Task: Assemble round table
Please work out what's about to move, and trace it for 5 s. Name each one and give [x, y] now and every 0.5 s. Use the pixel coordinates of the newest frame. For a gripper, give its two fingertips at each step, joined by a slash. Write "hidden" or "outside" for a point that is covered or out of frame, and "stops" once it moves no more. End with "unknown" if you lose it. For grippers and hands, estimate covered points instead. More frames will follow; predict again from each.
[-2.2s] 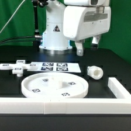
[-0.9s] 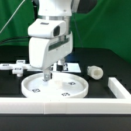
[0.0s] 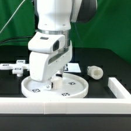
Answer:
white round tabletop: [55, 86] [55, 86] [56, 86] [67, 88] [78, 89] [79, 89] stops
gripper: [49, 89]/[58, 80] [51, 87]/[57, 82] [51, 87]/[57, 82] [63, 89]/[68, 84] [75, 91]/[78, 85] [76, 91]/[79, 85] [71, 86]/[78, 78] [77, 69]/[90, 64] [78, 69]/[94, 65] [83, 67]/[103, 67] [88, 66]/[108, 66]

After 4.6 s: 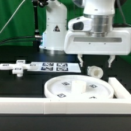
white cylindrical table leg: [95, 72] [95, 72] [95, 72] [95, 72] [95, 72] [95, 69] [96, 64] [94, 57] [92, 54] [91, 53] [90, 55]
gripper: [86, 67]/[106, 67] [87, 66]/[107, 66] [87, 67]/[106, 68] [86, 68]/[105, 70] [87, 74]/[106, 73] [89, 76]/[105, 76] [92, 74]/[103, 74] [87, 56]/[100, 56] [89, 59]/[101, 58] [84, 53]/[98, 52] [83, 56]/[97, 55]

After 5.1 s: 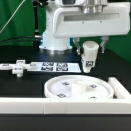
white cylindrical table leg: [90, 56] [87, 58] [84, 60] [82, 64] [81, 67] [81, 69] stops
gripper: [83, 55]/[97, 54] [82, 52]/[98, 52] [78, 54]/[93, 54] [76, 59]/[91, 59] [75, 62]/[90, 62] [75, 64]/[89, 64] [71, 65]/[93, 64] [68, 55]/[92, 54] [69, 56]/[91, 56] [71, 60]/[93, 58] [74, 61]/[95, 58]

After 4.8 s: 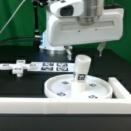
white cylindrical table leg: [82, 70] [82, 70] [82, 70] [82, 69] [81, 69] [79, 69] [79, 69] [81, 69] [83, 69] stops
gripper: [74, 59]/[95, 56] [74, 63]/[96, 60] [71, 64]/[92, 61] [75, 64]/[89, 61] [74, 62]/[89, 62] [73, 62]/[87, 63] [73, 61]/[84, 63] [80, 60]/[85, 62] [86, 60]/[89, 62] [83, 59]/[94, 62] [79, 60]/[100, 61]

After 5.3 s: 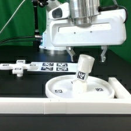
white cylindrical table leg: [84, 69] [84, 69] [84, 69] [84, 69] [84, 69] [82, 69] [80, 69] stops
gripper: [77, 61]/[100, 61] [76, 62]/[99, 60] [76, 63]/[96, 60] [81, 66]/[93, 62] [82, 66]/[88, 62] [83, 65]/[88, 62] [76, 65]/[87, 63] [74, 64]/[88, 63] [73, 64]/[87, 64] [74, 64]/[85, 65] [79, 63]/[86, 65]

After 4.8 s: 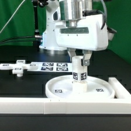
gripper: [76, 63]/[85, 65] [81, 63]/[86, 66] [78, 62]/[91, 65] [75, 63]/[94, 65] [74, 63]/[97, 62] [71, 65]/[93, 62] [74, 65]/[91, 61] [76, 66]/[87, 62] [82, 69]/[85, 63] [86, 69]/[82, 63] [84, 69]/[80, 64]

